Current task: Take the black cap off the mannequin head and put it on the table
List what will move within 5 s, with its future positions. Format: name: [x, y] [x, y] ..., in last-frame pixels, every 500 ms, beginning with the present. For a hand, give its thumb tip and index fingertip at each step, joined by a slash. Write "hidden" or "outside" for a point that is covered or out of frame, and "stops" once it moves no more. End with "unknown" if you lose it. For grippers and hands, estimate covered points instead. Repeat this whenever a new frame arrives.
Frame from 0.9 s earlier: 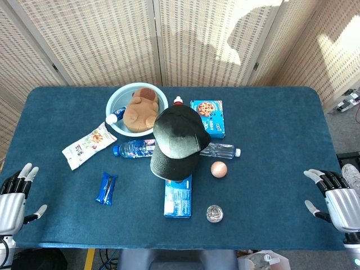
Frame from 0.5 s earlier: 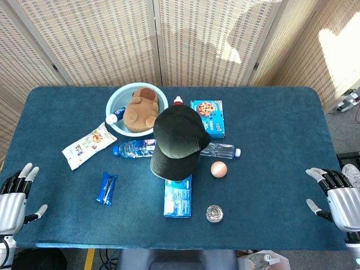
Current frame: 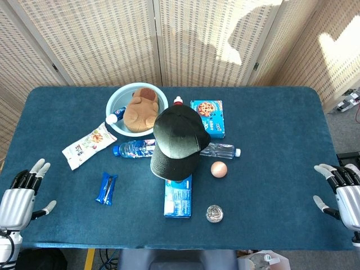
black baseball cap: [179, 142] [179, 142] [179, 142] [179, 142] [179, 142] [179, 142] [179, 142] [180, 140] [180, 134] [176, 124] [160, 108]
left robot hand: [55, 202]/[49, 164] [89, 196]/[96, 165] [124, 191]/[134, 172] [149, 186]/[160, 170] [161, 181]/[171, 167] [166, 179]/[177, 164] [168, 178]/[180, 162] [169, 177]/[178, 163] [167, 168]/[174, 157] [164, 149]/[167, 141] [149, 131]/[150, 122]
right robot hand: [314, 196]/[314, 167] [315, 197]/[315, 168] [316, 199]/[317, 169] [317, 200]/[318, 170] [320, 201]/[321, 171] [323, 201]/[324, 172] [324, 202]/[326, 172] [324, 202]/[326, 172] [324, 201]/[325, 172] [325, 202]/[327, 172] [327, 202]/[329, 173]

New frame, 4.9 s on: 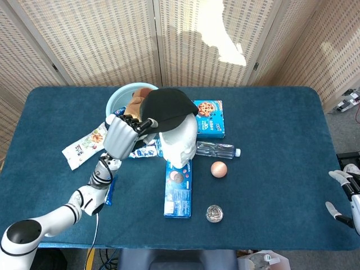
black baseball cap: [166, 111] [133, 94] [92, 110] [76, 133] [83, 146] [92, 151] [93, 152] [91, 158] [90, 164] [89, 168] [89, 168]
left robot hand: [156, 134]/[157, 125] [122, 119]/[122, 110] [86, 138]/[87, 128] [73, 158]/[74, 150] [84, 169]/[87, 162] [99, 172]/[103, 165] [102, 176]/[111, 160] [92, 183]/[99, 160] [81, 191]/[87, 162] [66, 198]/[68, 163] [52, 202]/[47, 163]
right robot hand: [327, 202]/[329, 173] [326, 202]/[328, 173] [321, 201]/[323, 171] [316, 199]/[316, 170] [314, 200]/[314, 170] [316, 201]/[316, 171] [317, 201]/[318, 171] [317, 201]/[318, 172] [318, 201]/[319, 172] [316, 202]/[316, 172] [312, 202]/[310, 173]

